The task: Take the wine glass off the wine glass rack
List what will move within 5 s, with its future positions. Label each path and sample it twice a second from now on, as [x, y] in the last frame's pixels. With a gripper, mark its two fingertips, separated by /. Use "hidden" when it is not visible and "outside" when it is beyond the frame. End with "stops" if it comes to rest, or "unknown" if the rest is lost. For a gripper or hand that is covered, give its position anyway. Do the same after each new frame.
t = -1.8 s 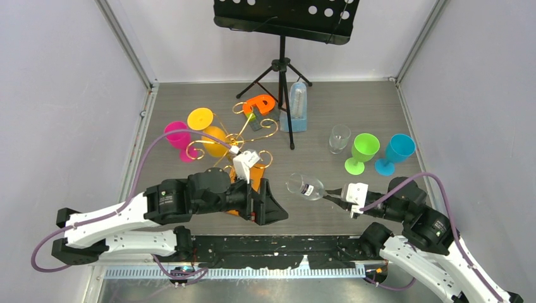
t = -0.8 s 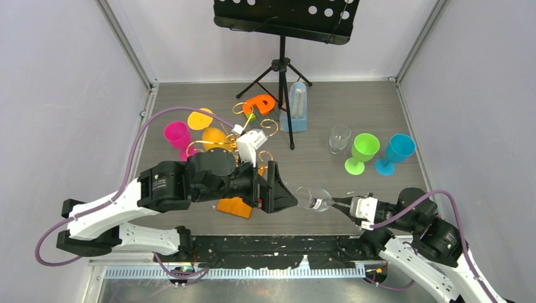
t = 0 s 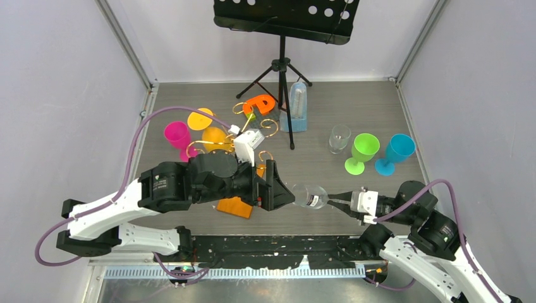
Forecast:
clear wine glass with label: [319, 199] [317, 198] [313, 196] [309, 195] [307, 197] [306, 196] [297, 165] [271, 135] [222, 116] [171, 106] [146, 114]
robot's left gripper: [271, 188]/[294, 197] [274, 188]/[297, 195] [281, 189]/[289, 192] [284, 188]/[285, 189] [280, 188]/[281, 188] [280, 185]/[281, 185] [272, 155]/[273, 155] [238, 131]/[239, 132] [194, 121]/[195, 121] [140, 118]/[141, 118] [119, 125]/[120, 125]
robot's right gripper: [324, 198]/[324, 196] [321, 197]/[322, 195] [319, 195]/[320, 193] [317, 194]/[317, 192] [320, 195]/[321, 187] [327, 194]/[330, 184] [331, 191]/[336, 179] [330, 187]/[335, 175] [328, 185]/[333, 173] [321, 182]/[325, 171] [318, 183]/[322, 172]

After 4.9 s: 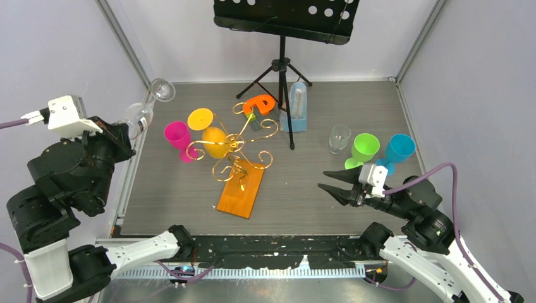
clear wine glass with label: [147, 110] [145, 125] [161, 141] [178, 162] [178, 177] [174, 180] [175, 173] [176, 169] [177, 165] stops
robot's left gripper: [125, 122]/[126, 122] [119, 136]/[121, 136] [141, 146]/[142, 146] [163, 161]/[164, 161] [167, 180]/[168, 180] [162, 177]/[163, 177] [161, 170]/[162, 170] [160, 166]/[161, 165] [153, 163]/[164, 158] [140, 155]/[160, 145] [150, 144]/[170, 132]
robot's right gripper: [318, 183]/[322, 172] [316, 183]/[320, 172] [314, 182]/[318, 172] [314, 183]/[318, 173] [315, 185]/[319, 175] [315, 187]/[319, 177] [312, 187]/[316, 177] [311, 187]/[317, 176] [308, 187]/[316, 173] [307, 183]/[317, 167] [306, 182]/[316, 165]

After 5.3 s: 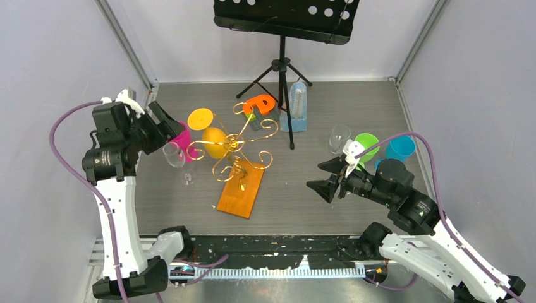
robot's left gripper: [166, 138]/[183, 126] [182, 130]/[194, 117] [190, 125]/[197, 115] [194, 121]/[198, 115] [195, 120]/[198, 115] [196, 119]/[198, 115] [198, 118]/[199, 116] [200, 118]/[200, 117] [198, 114]/[198, 113] [196, 111]/[196, 110] [197, 104]/[198, 104]

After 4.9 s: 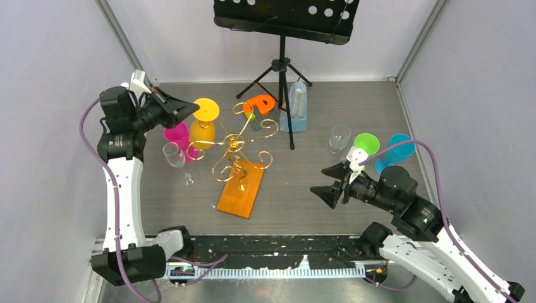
orange plastic wine glass: [204, 125] [211, 122] [215, 126] [207, 136] [190, 130] [188, 117] [209, 106] [242, 112] [272, 123] [292, 127] [296, 140]
robot's left gripper: [197, 106]/[197, 105] [205, 102]/[206, 102] [210, 109]/[210, 108] [204, 119]/[205, 119] [189, 116]/[189, 116] [182, 105]/[182, 105] [198, 92]/[198, 92] [230, 104]/[230, 105] [262, 115]/[262, 115] [285, 121]/[285, 121] [294, 147]/[294, 147]
robot's right gripper: [311, 188]/[321, 171] [311, 188]/[321, 171] [312, 189]/[322, 172] [312, 189]/[322, 173] [311, 189]/[321, 173] [312, 181]/[323, 163] [318, 170]/[329, 148] [320, 165]/[331, 138] [322, 165]/[332, 135] [322, 154]/[333, 123] [333, 151]/[344, 129]

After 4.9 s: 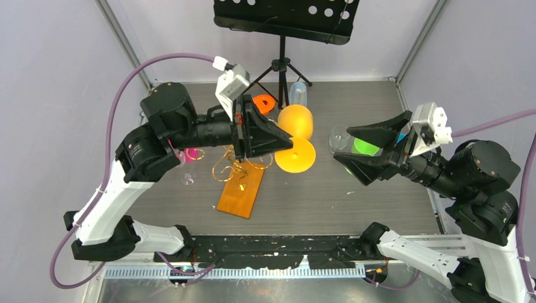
orange plastic wine glass: [296, 138] [302, 154] [303, 162] [313, 165] [317, 162] [321, 160] [331, 155] [336, 157] [333, 166] [332, 172] [328, 170]
robot's left gripper: [293, 143]/[293, 143] [305, 177]/[305, 178] [317, 199]/[317, 200] [327, 204]/[327, 204] [327, 203]/[327, 203] [325, 199]/[328, 214] [312, 184]/[326, 221] [299, 172]/[318, 206] [284, 158]/[305, 183] [284, 163]/[304, 180] [285, 166]/[307, 180]
robot's right gripper: [334, 151]/[345, 128] [330, 160]/[341, 146] [316, 176]/[325, 169] [305, 187]/[313, 183] [305, 188]/[306, 188] [305, 188]/[306, 188] [319, 177]/[320, 175] [333, 171]/[335, 168] [335, 171]/[336, 168] [334, 166]/[336, 163] [330, 164]/[331, 161]

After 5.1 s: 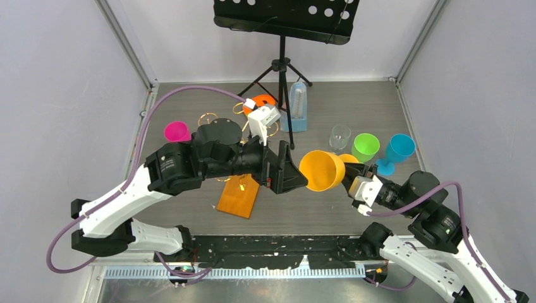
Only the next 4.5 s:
orange plastic wine glass: [327, 170] [326, 169] [323, 166] [313, 161] [302, 156] [283, 137] [235, 105] [181, 90] [150, 107] [145, 136]
robot's left gripper: [285, 166]/[307, 179] [283, 162]/[305, 175] [282, 158]/[305, 169] [284, 154]/[297, 160] [286, 155]/[287, 155] [268, 138]/[269, 138] [215, 103]/[216, 103] [161, 92]/[162, 92] [131, 118]/[132, 117] [133, 144]/[134, 144]
robot's right gripper: [329, 164]/[331, 161] [328, 163]/[329, 160] [324, 160]/[325, 157] [316, 158]/[317, 155] [308, 153]/[309, 150] [302, 150]/[310, 130] [293, 124]/[313, 95] [291, 119]/[315, 94] [296, 142]/[318, 120] [308, 153]/[330, 131]

